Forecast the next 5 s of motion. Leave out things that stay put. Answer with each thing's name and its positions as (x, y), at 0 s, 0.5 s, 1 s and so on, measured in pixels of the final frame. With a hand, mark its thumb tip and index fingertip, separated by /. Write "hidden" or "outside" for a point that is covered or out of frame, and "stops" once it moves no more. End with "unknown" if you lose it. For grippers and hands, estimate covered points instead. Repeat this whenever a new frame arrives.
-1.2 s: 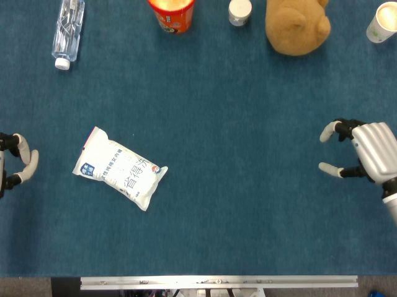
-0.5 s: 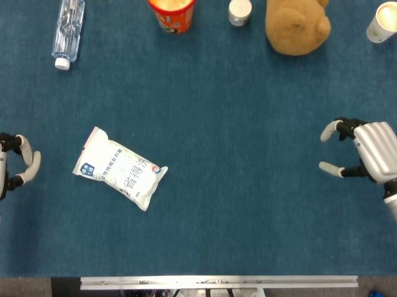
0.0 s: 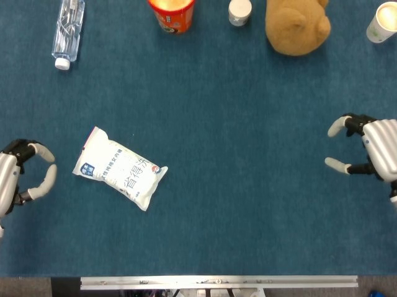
left robot hand: (53, 166)/(52, 160) (51, 166)/(68, 149) (63, 177)/(87, 158) (69, 183)/(94, 159) (94, 200)/(101, 162) (112, 211)/(109, 163) (121, 211)/(120, 161) (132, 212)/(133, 157) (131, 216)/(133, 160) (135, 221)/(138, 163) (139, 222)/(142, 164)
right robot hand: (326, 160)/(329, 135) (329, 157)/(332, 131) (337, 144)/(340, 118) (341, 146)/(346, 123) (345, 146)/(349, 123) (346, 146)/(352, 124) (348, 147)/(354, 124) (350, 148)/(356, 126) stops

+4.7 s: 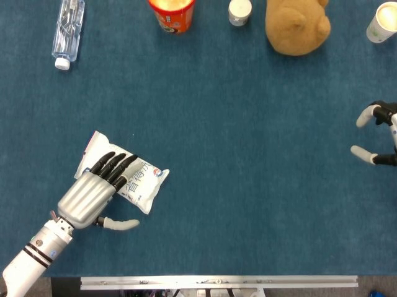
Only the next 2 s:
left robot hand: (138, 222)/(141, 164) (139, 222)/(143, 164) (138, 214)/(140, 155) (118, 190)/(111, 141) (81, 182)/(65, 149)
right robot hand: (352, 148)/(359, 126) (353, 148)/(359, 126) (354, 148)/(360, 125) (359, 148)/(364, 125) (379, 152)/(383, 129)

